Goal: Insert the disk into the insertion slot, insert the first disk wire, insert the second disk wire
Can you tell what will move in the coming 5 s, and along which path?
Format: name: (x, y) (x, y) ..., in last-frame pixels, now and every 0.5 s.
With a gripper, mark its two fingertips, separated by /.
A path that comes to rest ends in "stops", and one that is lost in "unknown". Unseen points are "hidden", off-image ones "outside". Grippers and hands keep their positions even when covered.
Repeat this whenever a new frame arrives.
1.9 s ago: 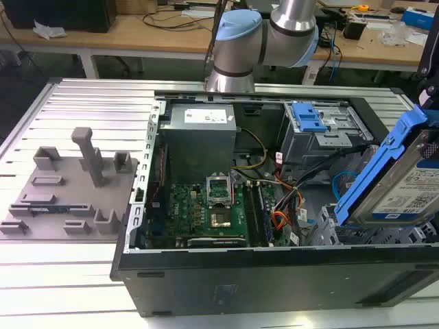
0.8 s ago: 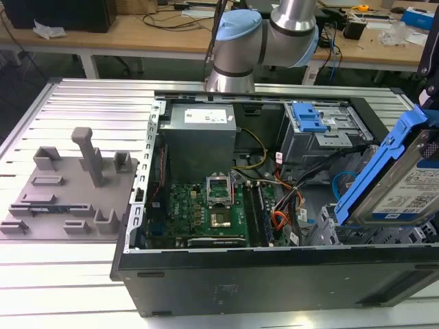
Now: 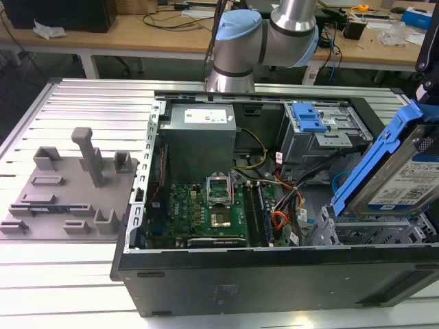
hard disk in blue caddy: (415, 164) (414, 162) (416, 161) (420, 162) (423, 163) (423, 163) (422, 161) (421, 158) (418, 154) (416, 150) (415, 151)
gripper: (415, 130)/(431, 151) (412, 127)/(428, 148) (413, 127)/(428, 148) (417, 127)/(433, 148) (420, 128)/(437, 149) (420, 129)/(437, 149) (421, 128)/(437, 149) (418, 124)/(434, 144) (416, 119)/(431, 139) (412, 116)/(426, 134) (410, 118)/(425, 136)

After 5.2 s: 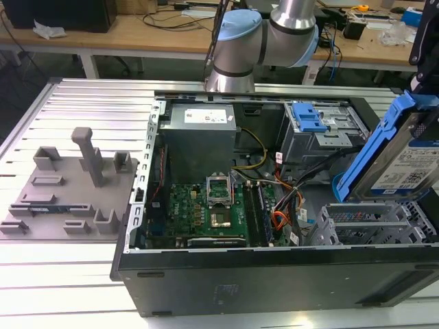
hard disk in blue caddy: (414, 151) (413, 152) (412, 153) (411, 154) (410, 156) (408, 158) (406, 161) (404, 164) (402, 167) (401, 170) (399, 171)
gripper: (410, 118)/(425, 136) (410, 118)/(424, 137) (408, 119)/(423, 138) (407, 121)/(421, 140) (406, 124)/(419, 142) (404, 126)/(418, 145) (403, 129)/(417, 147) (401, 133)/(414, 151) (399, 137)/(412, 155) (398, 139)/(411, 157) (397, 140)/(409, 159)

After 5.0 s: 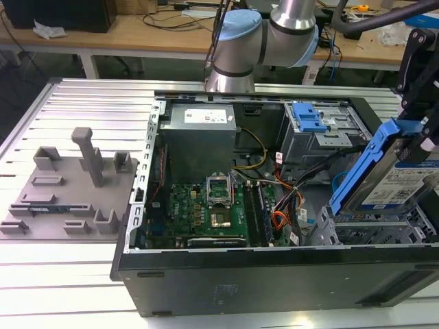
hard disk in blue caddy: (399, 171) (398, 174) (396, 176) (395, 178) (393, 181) (390, 186) (384, 193) (370, 210) (350, 235) stops
gripper: (397, 140)/(409, 159) (396, 142)/(408, 161) (395, 144)/(408, 163) (394, 146)/(406, 165) (391, 150)/(403, 169) (388, 155)/(399, 174) (381, 165)/(392, 183) (377, 160)/(395, 191) (376, 155)/(399, 195) stops

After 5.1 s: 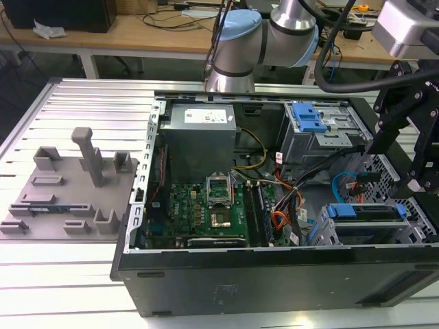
gripper: (376, 155)/(399, 195) (375, 154)/(398, 194) (369, 146)/(391, 182) (374, 156)/(401, 189) (379, 163)/(411, 194) (373, 152)/(403, 177) (369, 141)/(397, 163) (374, 141)/(398, 159) (392, 147)/(416, 163) (392, 151)/(416, 166) (384, 143)/(406, 156)

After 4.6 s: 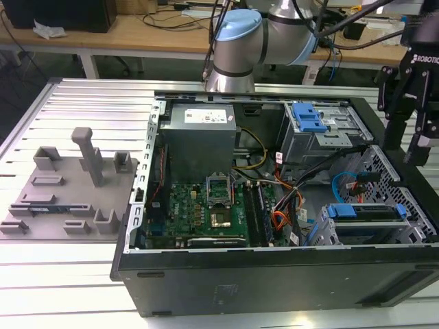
gripper: (391, 150)/(415, 165) (383, 142)/(404, 154) (382, 141)/(403, 152) (384, 142)/(406, 152) (382, 144)/(402, 155) (376, 150)/(395, 160) (373, 154)/(391, 165) (370, 157)/(387, 168) (366, 162)/(383, 173) (365, 166)/(381, 177) (367, 170)/(379, 179)

